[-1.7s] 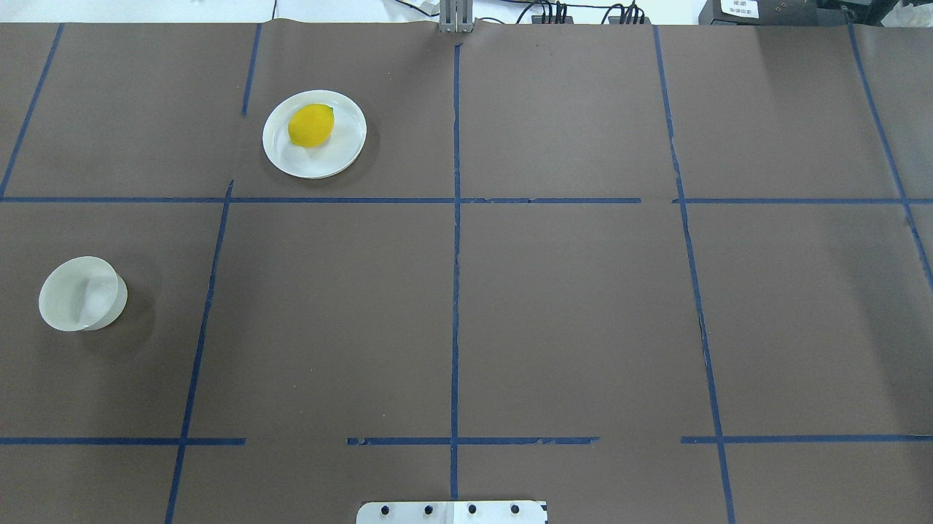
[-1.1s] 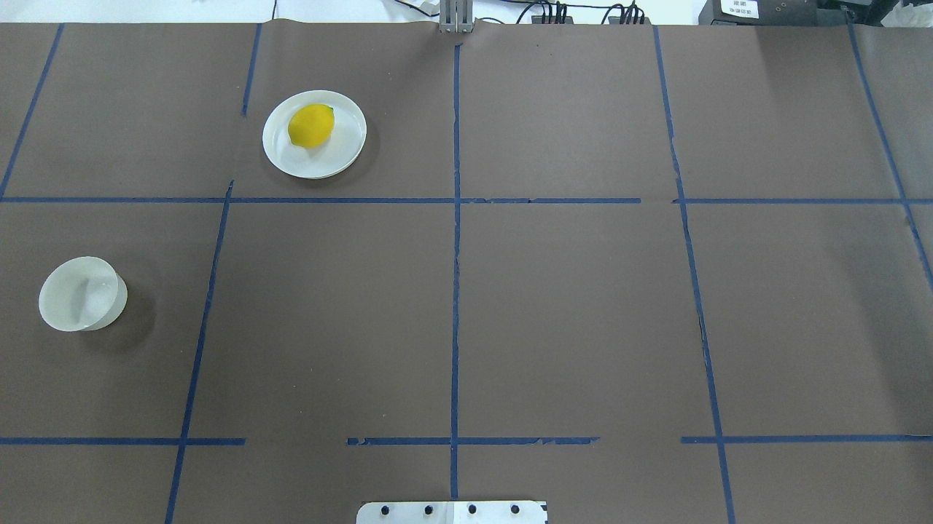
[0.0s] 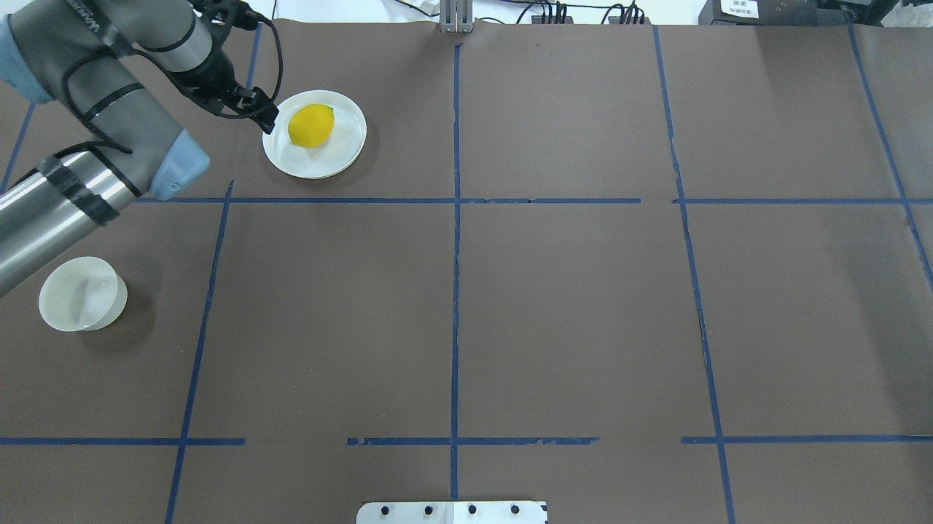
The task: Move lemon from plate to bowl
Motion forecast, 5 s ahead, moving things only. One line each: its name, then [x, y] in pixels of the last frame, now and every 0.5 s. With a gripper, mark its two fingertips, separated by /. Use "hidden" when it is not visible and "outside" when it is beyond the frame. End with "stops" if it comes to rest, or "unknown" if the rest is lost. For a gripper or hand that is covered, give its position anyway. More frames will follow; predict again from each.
yellow lemon: [311, 125] [311, 125] [311, 125] [311, 125] [311, 125] [289, 109] [254, 105] [161, 154] [73, 234] [73, 286] [61, 304]
black robot gripper: [271, 128]/[242, 109] [323, 122]/[290, 105] [331, 123]/[295, 107] [331, 129]/[294, 112] [331, 132]/[294, 114] [311, 113]/[273, 97] [278, 106]/[238, 92] [188, 153]/[159, 140] [104, 230]/[89, 219] [103, 281]/[89, 272] [91, 300]/[78, 291]

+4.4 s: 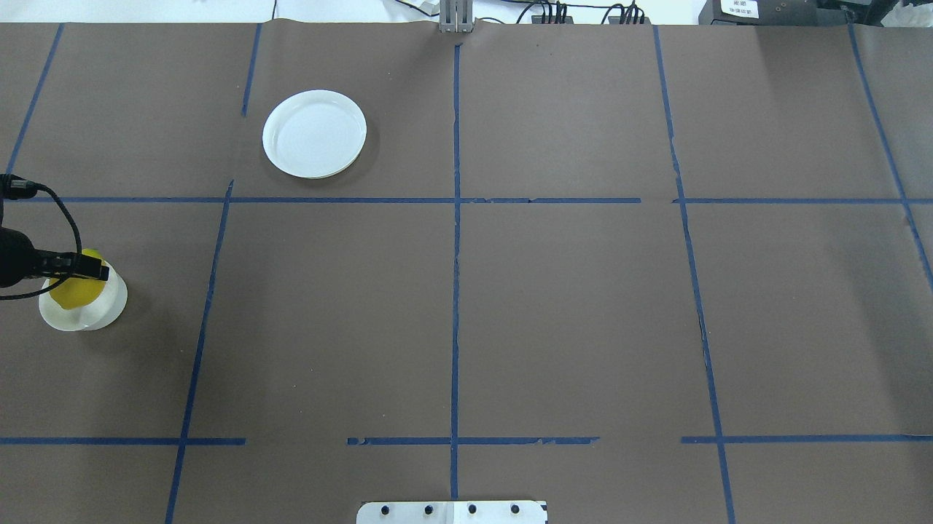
yellow lemon: [77, 281] [62, 302] [68, 303] [76, 301] stops
black robot gripper: [106, 275]/[92, 266] [92, 297]/[79, 288] [97, 303]/[85, 293] [101, 305]/[89, 294] [92, 303]/[80, 288] outside outside outside outside outside outside

